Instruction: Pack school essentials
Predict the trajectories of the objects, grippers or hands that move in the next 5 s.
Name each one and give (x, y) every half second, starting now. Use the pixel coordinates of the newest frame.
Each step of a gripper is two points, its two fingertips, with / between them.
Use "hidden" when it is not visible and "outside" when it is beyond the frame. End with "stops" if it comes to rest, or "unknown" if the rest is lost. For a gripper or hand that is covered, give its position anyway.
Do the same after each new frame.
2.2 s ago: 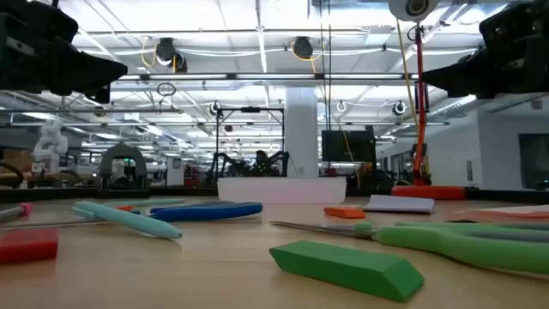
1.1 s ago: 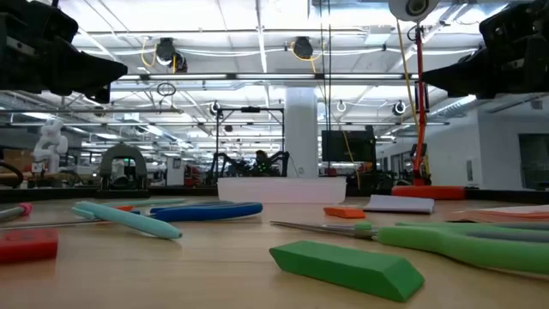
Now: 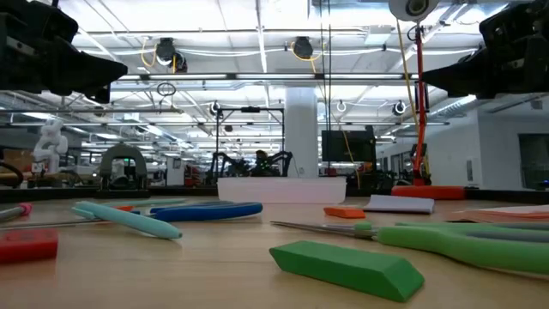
robot's left gripper: (125, 70)/(122, 69) (125, 70)/(122, 69) (125, 70)/(122, 69) (125, 70)/(122, 69) (127, 71)/(125, 69) (128, 24)/(126, 22) outside outside (175, 12)/(175, 10) (181, 8)/(181, 6) (188, 33)/(187, 31)
robot's right gripper: (424, 88)/(424, 88) (424, 88)/(424, 88) (424, 88)/(424, 88) (424, 88)/(424, 88) (424, 89)/(424, 89) (424, 88)/(424, 88) (424, 88)/(424, 88) (424, 92)/(424, 92) (424, 63)/(424, 63) (399, 21)/(399, 21) (382, 22)/(382, 22)

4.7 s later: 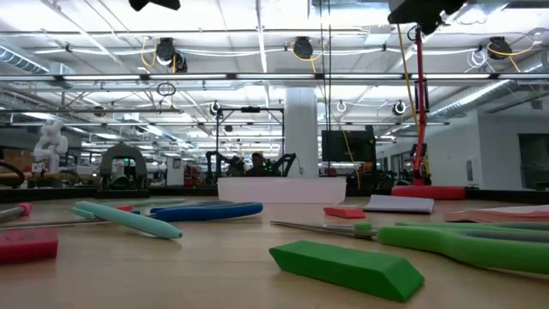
pale green pen: (139, 203) (139, 203) (139, 203) (139, 203) (139, 203) (139, 203) (139, 203) (138, 203) (124, 199) (128, 173) (177, 102)
robot's left gripper: (180, 10)/(179, 8) (183, 67)/(183, 65) (152, 131)/(155, 128) (142, 177)/(151, 176) (140, 191)/(156, 191) (138, 205)/(150, 206) (141, 207)/(146, 207) (141, 208)/(143, 208) (137, 201)/(139, 201) (149, 173)/(150, 172) (197, 101)/(198, 99)
robot's right gripper: (389, 18)/(389, 18) (381, 26)/(381, 26) (373, 40)/(373, 40) (351, 27)/(351, 27) (347, 31)/(347, 31) stops

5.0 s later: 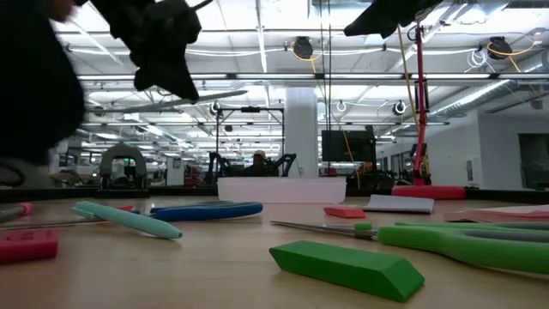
pale green pen: (177, 102) (215, 115) (254, 127) (285, 145) (284, 162) (280, 169) hidden hidden hidden hidden hidden
robot's left gripper: (197, 101)/(198, 99) (232, 75)/(233, 74) (265, 99)/(266, 99) (290, 145)/(291, 145) (285, 163)/(285, 164) (278, 171)/(278, 171) (278, 170)/(279, 172) (266, 116)/(268, 116) (222, 51)/(221, 46) (186, 13)/(179, 3) (199, 30)/(193, 24)
robot's right gripper: (347, 32)/(347, 32) (351, 38)/(351, 38) (357, 41)/(357, 41) (358, 36)/(358, 36) (357, 36)/(357, 36) (357, 35)/(357, 35) (356, 34)/(356, 34) (354, 33)/(354, 33) (352, 45)/(352, 45) (346, 8)/(344, 13) (316, 28)/(312, 45)

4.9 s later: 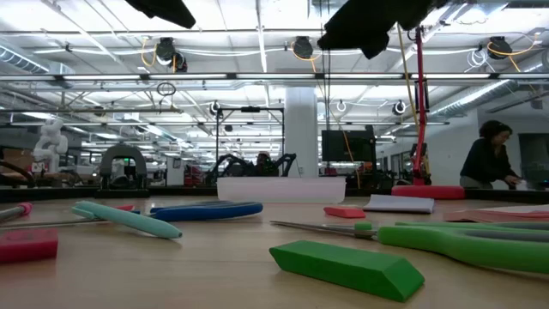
light teal pen: (128, 220) (128, 220) (128, 220) (128, 220) (112, 220) (95, 221) (87, 204) (141, 145) (250, 92) (296, 104) (288, 145)
robot's left gripper: (195, 27)/(189, 20) (199, 52)/(194, 49) (198, 53)/(193, 49) (199, 54)/(196, 50) (202, 53)/(198, 49) (202, 53)/(198, 49) (202, 53)/(199, 49) (205, 50)/(202, 45) (204, 50)/(202, 44) (203, 48)/(201, 41) (207, 45)/(206, 37)
robot's right gripper: (330, 30)/(324, 45) (253, 56)/(251, 75) (148, 121)/(164, 132) (139, 181)/(164, 183) (144, 222)/(169, 216) (160, 230)/(170, 226) (169, 223)/(173, 222) (223, 135)/(224, 135) (319, 68)/(318, 69) (328, 100)/(328, 100) (308, 142)/(308, 142)

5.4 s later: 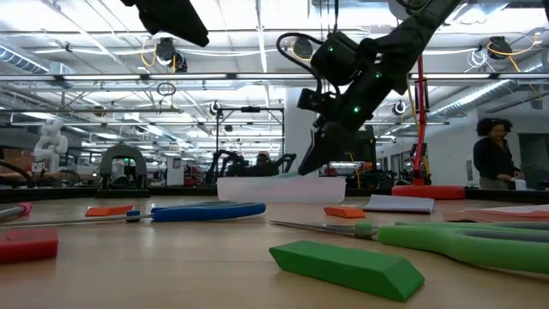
dark pencil with pink eraser cap: (9, 214) (9, 214) (9, 214) (9, 214) (8, 213) (6, 213) (4, 212) (6, 212) (10, 212) (16, 212) (21, 212)
robot's left gripper: (208, 43)/(207, 37) (208, 43)/(207, 37) (208, 43)/(207, 37) (203, 43)/(202, 35) (142, 86)/(141, 79) (85, 151)/(95, 145) outside outside outside outside/(12, 220) outside/(8, 225)
robot's right gripper: (303, 170)/(303, 169) (304, 172)/(304, 171) (302, 167)/(302, 166) (329, 92)/(326, 95) (367, 29)/(358, 40) (360, 21)/(351, 32) (356, 16)/(347, 26) (356, 15)/(347, 26) (360, 16)/(351, 27) (360, 15)/(351, 27) (358, 11)/(348, 22)

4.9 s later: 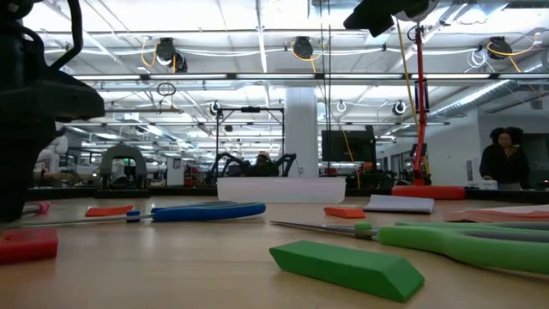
dark pencil with pink eraser cap: (18, 212) (38, 212) (64, 213) (62, 214) (62, 214) (62, 214) (70, 214) (75, 203) (149, 103) (226, 21) (243, 3)
robot's left gripper: outside/(11, 225) (10, 222)/(14, 223) (92, 156)/(92, 156) (118, 170)/(124, 166) (90, 200)/(103, 196) (87, 225)/(106, 223) (93, 227)/(97, 227) (101, 207)/(103, 206) (179, 100)/(181, 98) (250, 5)/(251, 2) outside
robot's right gripper: (358, 12)/(348, 22) (357, 10)/(348, 22) (353, 18)/(345, 29) (349, 26)/(341, 37) (348, 25)/(340, 36) (345, 20)/(337, 32) (345, 21)/(337, 32) (345, 21)/(337, 32) (333, 16)/(326, 28) (332, 5)/(325, 19) outside/(308, 17)

